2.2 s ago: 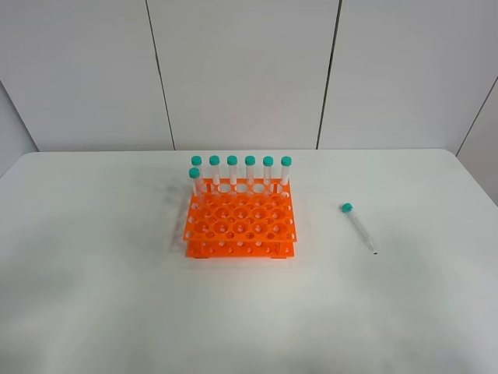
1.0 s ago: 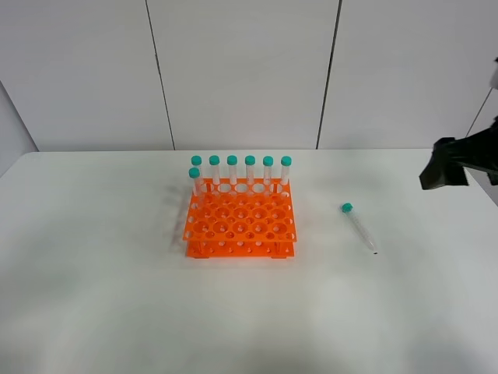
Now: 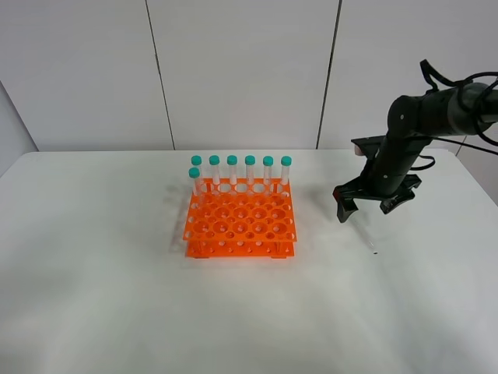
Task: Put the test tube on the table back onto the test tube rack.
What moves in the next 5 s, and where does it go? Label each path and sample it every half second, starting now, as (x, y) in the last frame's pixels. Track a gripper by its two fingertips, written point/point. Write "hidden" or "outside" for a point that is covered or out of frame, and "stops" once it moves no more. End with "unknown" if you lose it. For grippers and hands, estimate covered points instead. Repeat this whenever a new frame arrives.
clear test tube with green cap: (359, 227) (359, 227) (360, 227) (364, 216) (402, 192) (326, 201) (274, 207) (262, 203) (262, 194) stops
left gripper: outside outside outside outside outside outside outside outside (114, 152)/(77, 171) (203, 145)/(176, 164) (249, 144)/(224, 164)
right gripper: (342, 222)/(385, 213) (339, 235)/(382, 227) (349, 239)/(374, 235) (363, 230)/(374, 227) (401, 207)/(412, 203) (328, 218)/(336, 211) (277, 226)/(283, 217) (264, 222)/(271, 214) (262, 213)/(269, 205) stops

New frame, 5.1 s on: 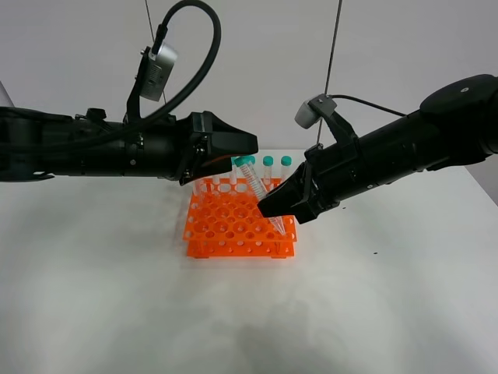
left gripper: (257, 144)/(231, 164) (258, 148)/(236, 164) (255, 150)/(239, 162) (251, 153)/(241, 160) stops
right gripper: (261, 213)/(268, 205) (260, 212)/(267, 205) (258, 212)/(265, 205) (256, 212)/(263, 205) (247, 216)/(279, 211) (294, 197)/(338, 185) (355, 188)/(408, 178) (400, 197)/(457, 195) (420, 212)/(479, 209) (442, 234)/(496, 228) (484, 316)/(496, 316)

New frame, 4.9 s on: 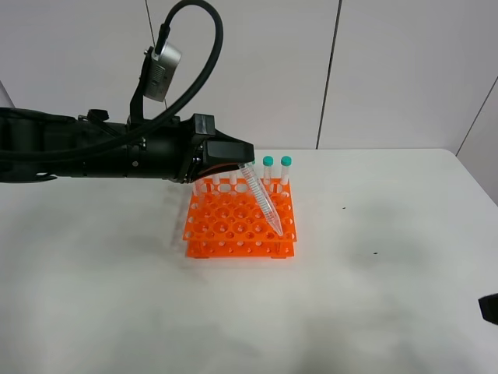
clear test tube with green cap: (259, 196) (259, 196) (259, 192) (233, 188) (181, 162) (162, 138) (191, 154) (215, 172) (219, 172) (214, 169) (214, 177)
left gripper: (253, 152)/(242, 160) (253, 152)/(242, 160) (252, 149)/(242, 156) (230, 144)/(221, 150) (181, 132)/(180, 125) (166, 132)/(169, 105) (204, 154)/(198, 125) (232, 166)/(222, 143) (238, 163)/(228, 143) (232, 158)/(220, 142) (234, 166)/(222, 151)

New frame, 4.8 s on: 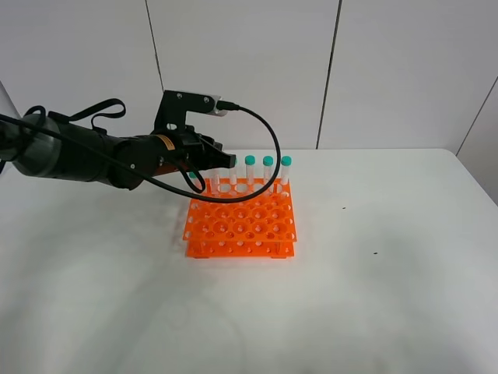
clear test tube with green cap: (214, 173) (215, 182) (215, 186) (215, 189) (215, 193) stops
left gripper: (233, 161)/(222, 147) (235, 172)/(223, 157) (235, 176)/(223, 160) (234, 180)/(223, 164) (235, 185)/(223, 170) (236, 187)/(227, 171) (233, 167)/(227, 153) (218, 137)/(215, 125) (182, 149)/(186, 127) (108, 188)/(75, 185) (86, 205)/(45, 206)

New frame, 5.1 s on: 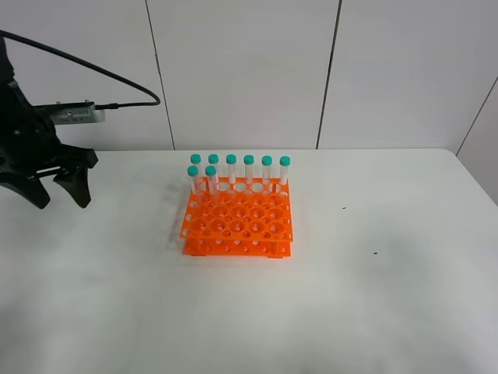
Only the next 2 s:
left gripper: (84, 207)/(42, 208) (31, 280)/(0, 280) outside outside outside

